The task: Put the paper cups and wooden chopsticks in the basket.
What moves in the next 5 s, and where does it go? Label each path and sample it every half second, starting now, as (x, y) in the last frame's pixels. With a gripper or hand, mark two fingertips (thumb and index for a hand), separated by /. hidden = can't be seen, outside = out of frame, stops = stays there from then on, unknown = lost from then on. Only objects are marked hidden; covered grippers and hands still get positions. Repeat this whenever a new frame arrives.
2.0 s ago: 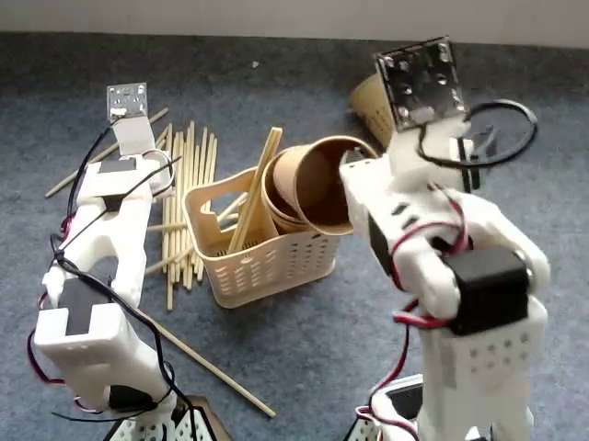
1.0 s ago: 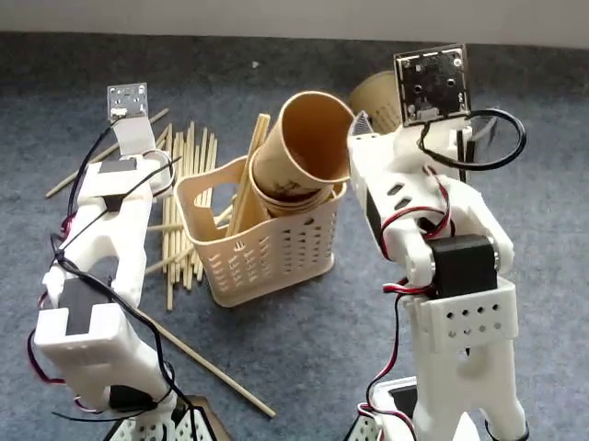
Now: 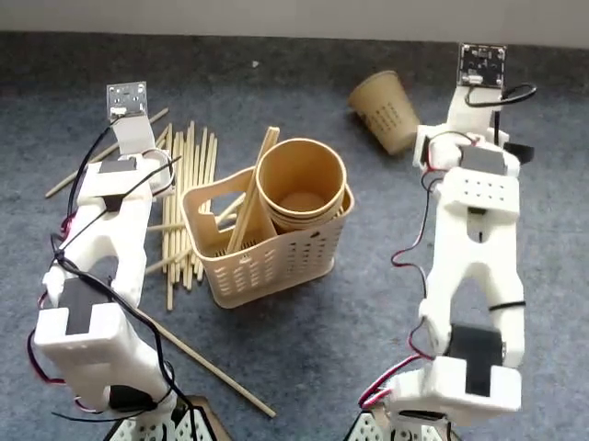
brown paper cup: (386, 111) (386, 111) (415, 117) (443, 124) (453, 127) (458, 127) (453, 128) (457, 128) (456, 128) (450, 129) (439, 125)
right gripper: (431, 147)/(532, 152) (425, 125)/(512, 130) (433, 147)/(518, 163) (444, 161)/(529, 184) (430, 160)/(514, 174) (414, 159)/(495, 165) (421, 138)/(511, 141) (409, 165)/(490, 170) (410, 172)/(486, 191) (425, 143)/(496, 182) (415, 136)/(475, 167)

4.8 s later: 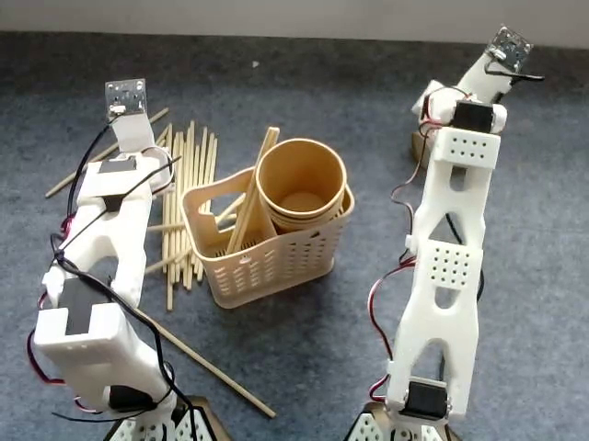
brown paper cup: (449, 129) (423, 119) (406, 108) (402, 103) (402, 100) (402, 97) (399, 102) (390, 109) (374, 119) (358, 129) (352, 146)
right gripper: (427, 121)/(492, 161) (397, 159)/(450, 177) (402, 170)/(445, 181) (417, 156)/(452, 171) (415, 151)/(445, 169) (408, 127)/(436, 149) (393, 142)/(425, 161) (384, 165)/(419, 180) (391, 142)/(423, 161) (398, 119)/(428, 141) (405, 134)/(438, 154)
human hand: outside outside outside outside outside (404, 419)/(379, 434) outside outside outside (387, 437)/(328, 437) outside

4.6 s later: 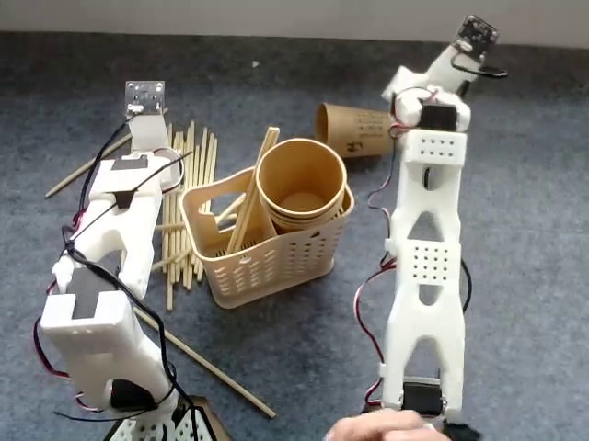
brown paper cup: (355, 130) (351, 150) (347, 169) (342, 188) (342, 190) (355, 191) (382, 197) (396, 207) (396, 207) (400, 192) (410, 156)
right gripper: (399, 114)/(429, 137) (406, 139)/(440, 159) (413, 165)/(452, 180) (420, 190)/(463, 202) (392, 198)/(437, 202) (391, 212)/(435, 214) (430, 235)/(470, 244) (446, 238)/(487, 247) (426, 216)/(472, 217) (418, 191)/(461, 188) (430, 162)/(455, 161)

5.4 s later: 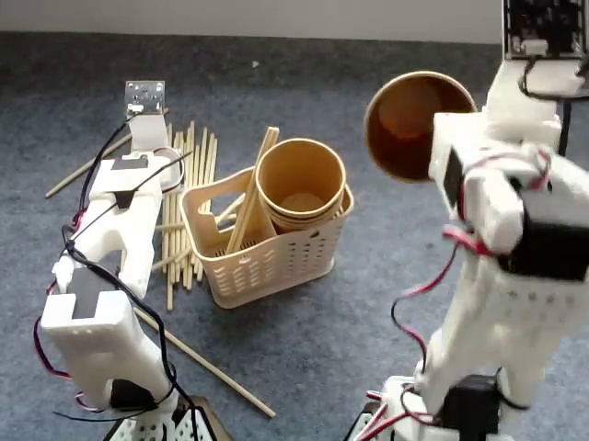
brown paper cup: (301, 183) (301, 183) (301, 183) (301, 183) (301, 183) (301, 183) (305, 191) (306, 194) (303, 188) stops
brown paper cup: (419, 127) (351, 195) (318, 189) (316, 173) (315, 167) (318, 166) (316, 177) (308, 187) (308, 175) (303, 183) (303, 183)
left gripper: (152, 203)/(141, 203) (152, 203)/(141, 203) (152, 203)/(141, 203) (152, 203)/(141, 203) (152, 203)/(141, 203) (152, 203)/(141, 203) (152, 203)/(141, 203) (152, 204)/(141, 204) (152, 203)/(141, 203) (147, 202)/(136, 203) (151, 184)/(139, 184)
right gripper: (440, 138)/(451, 140) (388, 187)/(401, 179) (346, 176)/(359, 173) (344, 171)/(357, 168) (342, 175)/(353, 172) (345, 175)/(356, 171) (339, 189)/(351, 185) (327, 202)/(344, 195) (364, 161)/(470, 154) (434, 189)/(558, 204) (480, 260)/(512, 274)

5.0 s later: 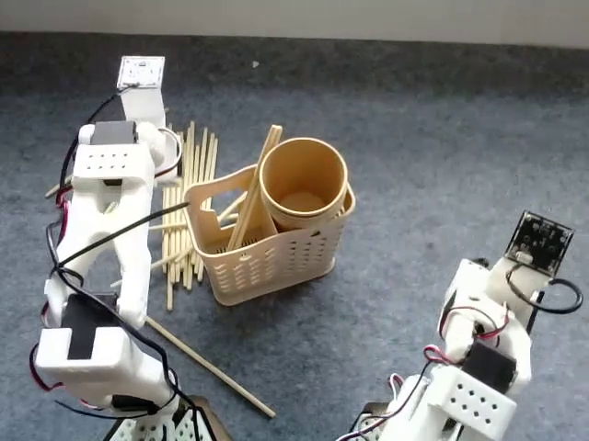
brown paper cup: (303, 186) (306, 196) (303, 192) (300, 187) (300, 187) (290, 186) (297, 186) (297, 186) (342, 231) (354, 219) (365, 207)
brown paper cup: (303, 183) (306, 192) (303, 188) (300, 184) (300, 184) (290, 181) (297, 182) (296, 183) (344, 227) (355, 214) (367, 202)
beige plastic basket: (269, 230) (271, 236) (269, 234) (267, 232) (267, 232) (262, 232) (266, 232) (266, 232) (308, 241) (316, 233) (324, 225)
left gripper: (151, 184)/(139, 184) (175, 200)/(163, 198) (157, 174)/(144, 173) (140, 147)/(125, 147) (182, 171)/(166, 165) (202, 232)/(189, 225) (182, 191)/(166, 186) (188, 237)/(175, 232) (241, 225)/(229, 217) (236, 170)/(186, 157) (231, 115)/(144, 98)
right gripper: (480, 260)/(512, 274) (480, 270)/(499, 279) (476, 276)/(492, 284) (471, 281)/(486, 289) (448, 322)/(461, 326) stops

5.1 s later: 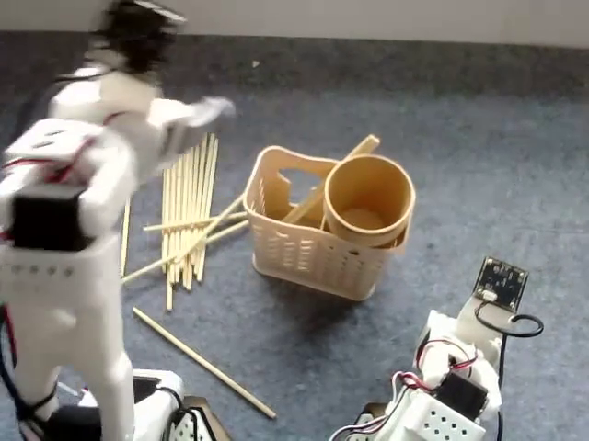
small bunch of wooden chopsticks: (182, 206) (182, 206) (182, 206) (179, 201) (172, 189) (156, 157) (168, 111) (177, 72) (199, 48) (255, 46) (296, 66)
bunch of wooden chopsticks: (189, 206) (189, 206) (189, 206) (183, 202) (174, 194) (156, 170) (176, 164) (193, 168) (196, 184) stops
left gripper: (230, 107)/(138, 90) (161, 166)/(79, 170) (197, 189)/(133, 181) (197, 190)/(158, 183) (182, 179)/(167, 175) (165, 146)/(153, 143) (175, 103)/(164, 101) (183, 67)/(173, 66) (204, 50)/(194, 49) (261, 49)/(250, 46) (304, 62)/(292, 58)

